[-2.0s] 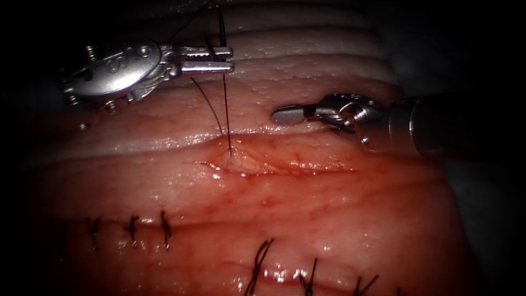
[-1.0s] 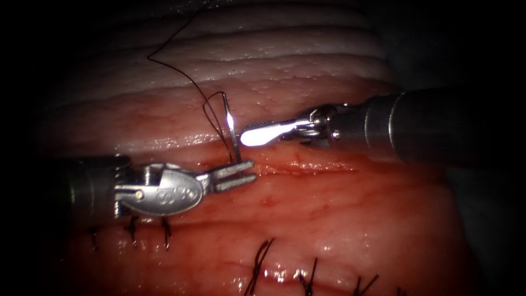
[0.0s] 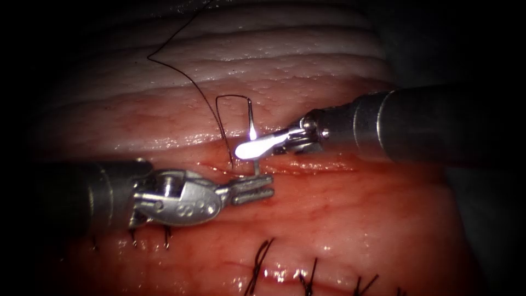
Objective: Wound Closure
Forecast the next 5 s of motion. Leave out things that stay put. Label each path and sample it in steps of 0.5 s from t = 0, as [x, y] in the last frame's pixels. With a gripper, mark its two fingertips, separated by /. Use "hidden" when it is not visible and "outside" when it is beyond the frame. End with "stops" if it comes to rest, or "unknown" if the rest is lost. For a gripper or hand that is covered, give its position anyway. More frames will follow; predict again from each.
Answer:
curved suture needle: [254, 143] [253, 144] [253, 148] [254, 152] [239, 153] [224, 155] [220, 158] [217, 161] [220, 159] stops
black suture thread: [190, 79] [189, 78] [190, 79] [191, 80] [186, 81] [181, 81] stops
left gripper: [271, 179]/[274, 192] [264, 164]/[268, 199] [250, 168]/[250, 186] [236, 171]/[233, 173] [226, 175]/[222, 179] [217, 178]/[212, 184] [216, 176]/[210, 186] [215, 177]/[210, 191] [215, 192]/[217, 213] [215, 206]/[222, 231] [220, 214]/[224, 234]
right gripper: [238, 147]/[236, 153] [233, 139]/[232, 144] [233, 132]/[232, 139] [233, 125]/[233, 133] [221, 123]/[219, 132] [210, 122]/[206, 132] [208, 132]/[204, 143] [207, 139]/[203, 150] [210, 133]/[206, 144] [212, 128]/[208, 139] [210, 128]/[206, 138]

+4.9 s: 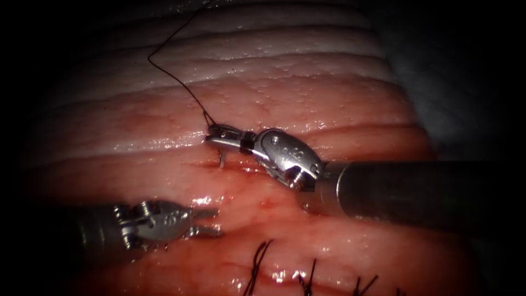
curved suture needle: [222, 157] [224, 155] [224, 155] [222, 163] [218, 170] [214, 176] [210, 184] [201, 196] [211, 185] [227, 165] [232, 158]
black suture thread: [178, 81] [181, 82] [182, 82] [182, 82] [182, 83] [182, 85] [182, 88] [185, 92] [186, 88] [190, 83] [194, 83]
left gripper: [219, 213]/[224, 234] [224, 218]/[227, 235] [222, 219]/[224, 234] [222, 220]/[224, 234] [221, 223]/[223, 236] [217, 225]/[220, 237] [212, 226]/[215, 238] [214, 222]/[218, 234] [209, 222]/[212, 234] [204, 208]/[205, 223] [214, 184]/[215, 206]
right gripper: [210, 129]/[205, 139] [210, 126]/[207, 135] [209, 125]/[207, 132] [205, 135]/[203, 142] [199, 145]/[198, 152] [195, 154]/[193, 160] [190, 164]/[188, 171] [183, 183]/[182, 190] [194, 171]/[191, 180] [225, 148]/[222, 161] [250, 140]/[248, 153]

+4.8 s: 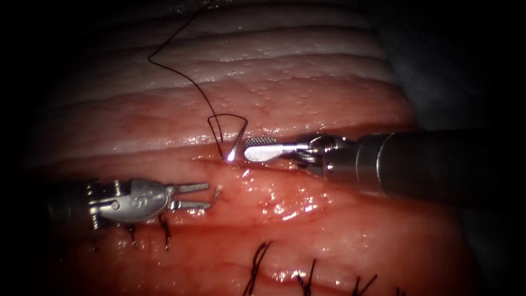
curved suture needle: [231, 159] [234, 158] [235, 159] [230, 181] [200, 191] [184, 187] [152, 173] [116, 172] [97, 180] [95, 190] [101, 195]
black suture thread: [193, 83] [195, 84] [196, 85] [198, 95] [195, 90] [196, 92] [198, 101] [200, 119] [201, 132] [204, 137] [208, 140]
left gripper: [209, 186]/[210, 206] [223, 182]/[223, 206] [235, 184]/[233, 205] [228, 196]/[224, 207] [195, 178]/[188, 191] [167, 195]/[161, 211] [128, 194]/[125, 213] [95, 199]/[94, 220] [77, 213]/[76, 236] [73, 232]/[71, 256] [81, 239]/[78, 263]
right gripper: [247, 141]/[245, 155] [255, 137]/[254, 149] [258, 136]/[257, 149] [256, 141]/[257, 153] [251, 149]/[253, 167] [220, 167]/[223, 199] [213, 175]/[214, 212] [216, 184]/[216, 220] [219, 182]/[219, 218] [215, 172]/[214, 208] [213, 181]/[213, 203]

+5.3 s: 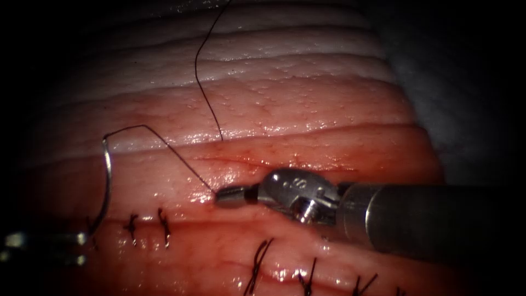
curved suture needle: [106, 194] [93, 197] [70, 174] [82, 133] [83, 133] [92, 137] [104, 144] [94, 129] [84, 113] [88, 109] [92, 105]
black suture thread: [210, 141] [208, 161] [201, 169] [193, 156] [193, 156] [202, 178] [212, 206] [209, 203] [205, 201] [212, 214] [219, 226]
left gripper: [86, 238]/[85, 261] [76, 236]/[75, 258] [56, 203]/[58, 224] [71, 155]/[73, 171] [72, 155]/[74, 172] [84, 159]/[85, 175] [98, 163]/[99, 178] [90, 148]/[92, 163] [81, 133]/[84, 148] [86, 129]/[89, 143] [91, 125]/[94, 139]
right gripper: [216, 193]/[216, 201] [197, 226]/[197, 249] [182, 222]/[182, 275] [223, 164]/[222, 209] [219, 176]/[219, 189] [197, 229]/[197, 234] [170, 293]/[172, 295] [194, 228]/[196, 251] [219, 163]/[220, 206] [217, 229]/[219, 251] [215, 295]/[217, 295]

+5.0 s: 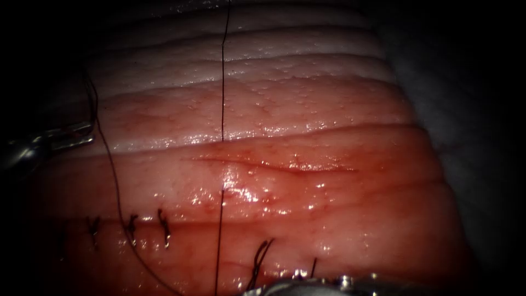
curved suture needle: [92, 105] [90, 100] [96, 102] [96, 103] [101, 99] [103, 101] [103, 101] [102, 97] [101, 85] [101, 76] [102, 80]
black suture thread: [219, 226] [210, 226] [208, 225] [206, 224] [220, 231] [207, 234] [205, 233] [207, 233] [212, 234] [221, 231] [242, 216]
left gripper: [91, 125]/[94, 139] [90, 118]/[93, 132] [97, 121]/[100, 134] [98, 124]/[102, 137] [105, 122]/[107, 135] [107, 123]/[110, 136] [107, 123]/[110, 136] [107, 120]/[111, 133] [110, 105]/[113, 117] [112, 93]/[115, 105] [112, 98]/[116, 110]
right gripper: [215, 295]/[217, 295] [178, 282]/[182, 295] [221, 192]/[227, 234] [212, 181]/[212, 198] [204, 253]/[204, 260] [184, 279]/[188, 289] [207, 202]/[217, 249] [211, 180]/[218, 218] [207, 244]/[212, 261] [209, 283]/[212, 288] [229, 218]/[241, 251]

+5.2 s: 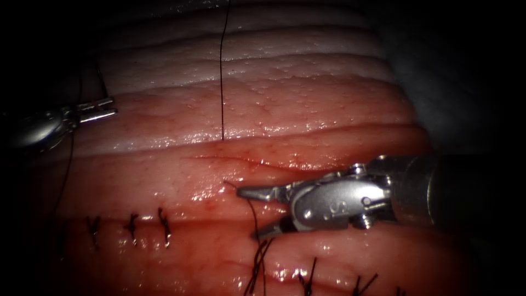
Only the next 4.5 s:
black suture thread: [251, 210] [252, 210] [252, 210] [251, 210] [247, 213] [233, 227] [241, 210] [254, 185] [267, 160] [267, 172]
right gripper: [237, 192]/[252, 236] [220, 161]/[228, 206] [234, 183]/[235, 190] [237, 184]/[241, 208] [225, 198]/[226, 205] [234, 280]/[236, 281] [263, 285]/[271, 295] [297, 271]/[312, 295] [331, 257]/[353, 295] [432, 195]/[441, 239]

